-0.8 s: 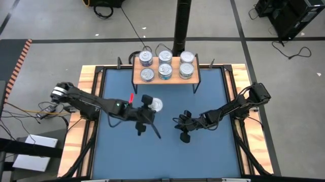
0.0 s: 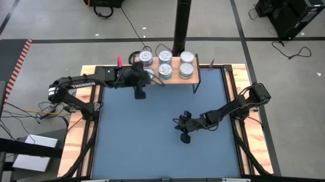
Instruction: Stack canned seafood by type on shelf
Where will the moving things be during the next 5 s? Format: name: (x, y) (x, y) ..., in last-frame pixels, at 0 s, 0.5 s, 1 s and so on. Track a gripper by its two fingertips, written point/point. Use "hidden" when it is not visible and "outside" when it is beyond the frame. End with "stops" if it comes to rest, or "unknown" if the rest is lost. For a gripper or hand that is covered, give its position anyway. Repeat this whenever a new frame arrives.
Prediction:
robot's left gripper: (150, 80)/(150, 80) (149, 75)/(149, 75) (151, 74)/(151, 74) (151, 74)/(151, 76) (151, 70)/(151, 71) (149, 73)/(149, 73) (146, 74)/(146, 74) (150, 75)/(150, 75) (156, 81)/(156, 81) (153, 89)/(153, 89) (153, 95)/(153, 95)
robot's right gripper: (175, 129)/(175, 129) (175, 129)/(175, 129) (175, 129)/(175, 129) (175, 130)/(175, 129) (175, 131)/(175, 131) (175, 131)/(175, 131) (175, 131)/(175, 131) (174, 128)/(174, 128) (174, 112)/(174, 112) (177, 101)/(177, 101) (181, 100)/(181, 100)

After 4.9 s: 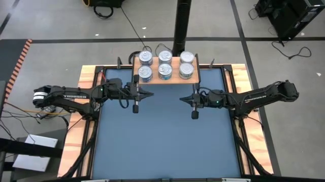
robot's left gripper: (154, 94)/(154, 94) (149, 96)/(149, 96) (143, 99)/(143, 99) (135, 102)/(135, 102) (128, 100)/(128, 100) (125, 100)/(125, 100) (127, 104)/(127, 104) (127, 97)/(127, 97) stops
robot's right gripper: (179, 99)/(179, 99) (188, 100)/(188, 100) (192, 100)/(192, 100) (196, 100)/(196, 100) (200, 100)/(200, 100) (203, 100)/(203, 100) (203, 100)/(203, 100) (204, 91)/(204, 91) stops

